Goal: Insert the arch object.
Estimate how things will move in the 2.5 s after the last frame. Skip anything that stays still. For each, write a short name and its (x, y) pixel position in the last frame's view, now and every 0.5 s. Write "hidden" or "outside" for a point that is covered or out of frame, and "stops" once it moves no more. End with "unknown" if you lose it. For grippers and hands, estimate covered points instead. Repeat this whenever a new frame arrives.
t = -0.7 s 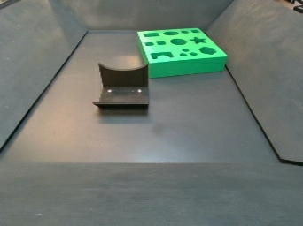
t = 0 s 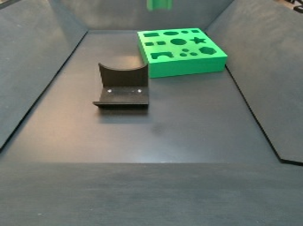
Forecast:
green arch peg: (159, 1) (160, 14) (160, 26) (160, 36) stops

